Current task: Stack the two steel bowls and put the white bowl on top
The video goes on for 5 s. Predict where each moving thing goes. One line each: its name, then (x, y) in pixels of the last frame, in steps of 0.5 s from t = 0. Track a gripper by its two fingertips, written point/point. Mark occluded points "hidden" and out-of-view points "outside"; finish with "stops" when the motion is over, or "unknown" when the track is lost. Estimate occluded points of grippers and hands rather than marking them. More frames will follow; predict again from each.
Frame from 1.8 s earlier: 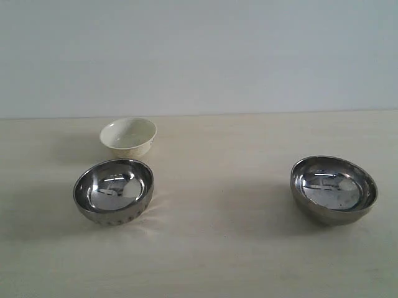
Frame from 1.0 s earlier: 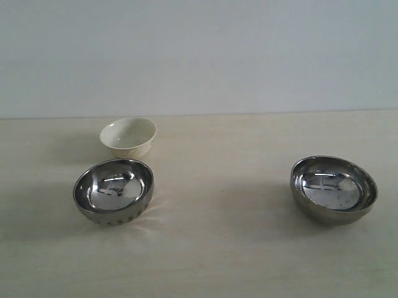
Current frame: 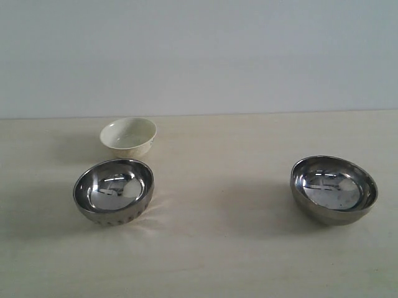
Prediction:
smooth steel bowl: (333, 190) (333, 190) (333, 190) (333, 190) (333, 190) (330, 184) (304, 160) (248, 168) (222, 188) (216, 195) (213, 196)
robot's right gripper: outside outside (395, 134)/outside (363, 181)/(397, 183) (357, 197)/(373, 198) (364, 190)/(365, 190) (346, 156)/(347, 156) (272, 161)/(273, 161) (253, 194)/(253, 194) (244, 196)/(245, 196) (238, 194)/(250, 196)

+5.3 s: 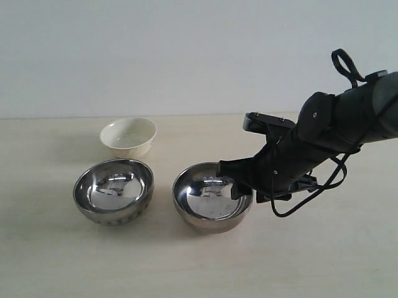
dimpled steel bowl: (113, 191) (113, 191) (113, 191) (113, 191) (113, 191) (113, 191) (106, 181) (95, 164) (141, 146) (192, 158) (203, 162)
robot's right gripper: (232, 194)/(256, 198) (230, 148)/(255, 150) (172, 137)/(197, 131) (143, 158)/(166, 150) (130, 169)/(152, 159) (133, 186)/(155, 176) (142, 185)/(144, 184) (131, 158)/(133, 157) (167, 126)/(168, 126) (230, 152)/(231, 152) (231, 156)/(232, 156)

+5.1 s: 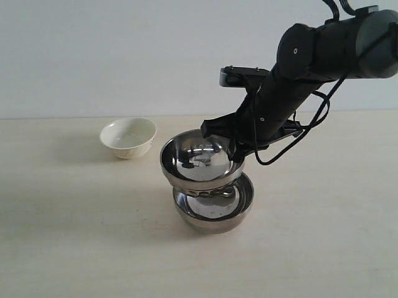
dimpled steel bowl: (203, 163) (211, 174) (213, 179) (213, 189) stops
robot's right gripper: (231, 157)/(232, 157) (238, 167)/(239, 167) (241, 172)/(242, 172) (229, 173)/(251, 174) (230, 152)/(253, 152) (223, 114)/(246, 114) (168, 103)/(189, 103) (154, 122)/(175, 123) (138, 138)/(159, 140) (102, 138)/(124, 144) (118, 137)/(137, 146)

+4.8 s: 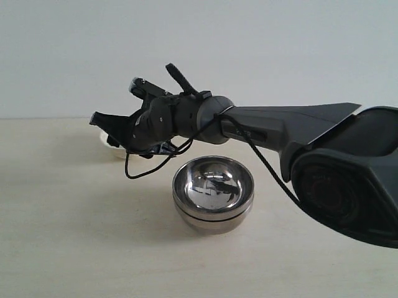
white ceramic bowl: (128, 137) (127, 138) (118, 139) (110, 141) (103, 145) (91, 129) (82, 108) (110, 114) (197, 131) (221, 152) (207, 155)
robot's right gripper: (110, 140)/(130, 148) (126, 143)/(143, 154) (122, 141)/(139, 152) (133, 151)/(133, 152) (129, 149)/(130, 149) (123, 123)/(123, 123) (113, 97)/(114, 97) (152, 104)/(153, 104) (240, 120)/(240, 120) (258, 141)/(258, 141) (240, 149)/(240, 149)

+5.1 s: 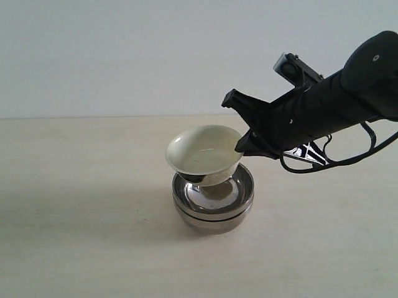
white ceramic bowl: (205, 155) (205, 159) (206, 168) (206, 169) (210, 177) (216, 186) stops
robot's right gripper: (240, 147)/(240, 148) (240, 147)/(240, 147) (240, 157)/(240, 157) (240, 158)/(240, 159) (226, 154)/(252, 170) (232, 150)/(248, 159) (261, 122)/(261, 122) (320, 154)/(320, 154) (379, 174)/(379, 174) (372, 228)/(373, 228) (376, 225)/(376, 225)

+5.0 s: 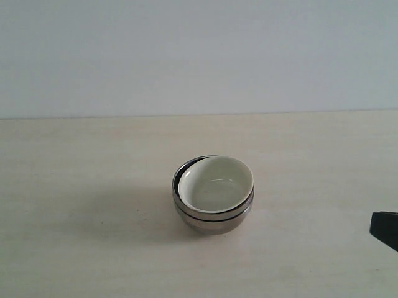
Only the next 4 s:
robot's right gripper: (376, 225)/(376, 225) outside outside outside outside stops

